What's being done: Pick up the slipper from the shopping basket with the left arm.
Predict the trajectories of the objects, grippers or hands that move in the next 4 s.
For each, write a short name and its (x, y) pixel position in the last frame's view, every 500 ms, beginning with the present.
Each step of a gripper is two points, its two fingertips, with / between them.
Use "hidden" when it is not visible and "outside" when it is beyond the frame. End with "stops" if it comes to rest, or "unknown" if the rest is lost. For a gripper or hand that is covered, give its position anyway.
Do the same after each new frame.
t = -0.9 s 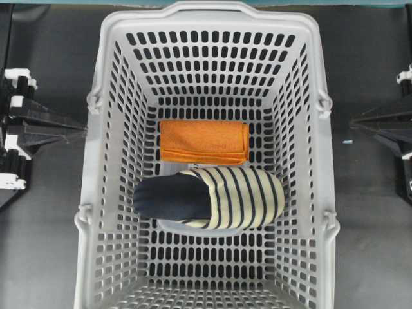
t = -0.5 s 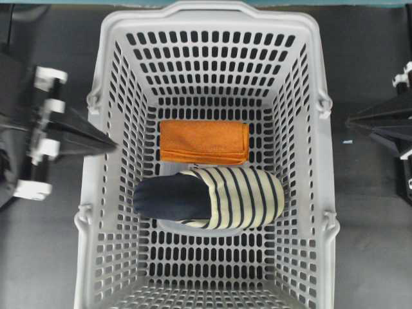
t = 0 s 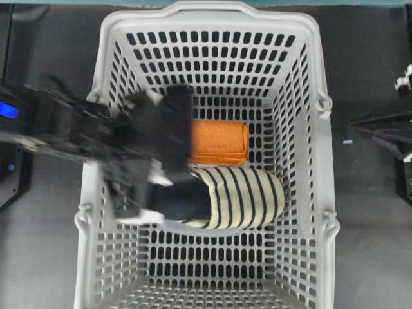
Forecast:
striped slipper: (209, 198) (209, 198) (209, 195) (206, 194) (202, 195) (200, 193) (204, 187) (207, 181) (209, 177)
robot's left gripper: (197, 173)/(197, 178) (238, 182)/(233, 236) (235, 182)/(228, 232) (226, 177)/(221, 222) (218, 198)/(217, 204) (216, 181)/(215, 190) (239, 163)/(238, 173) (236, 166)/(235, 175) (237, 167)/(236, 176)

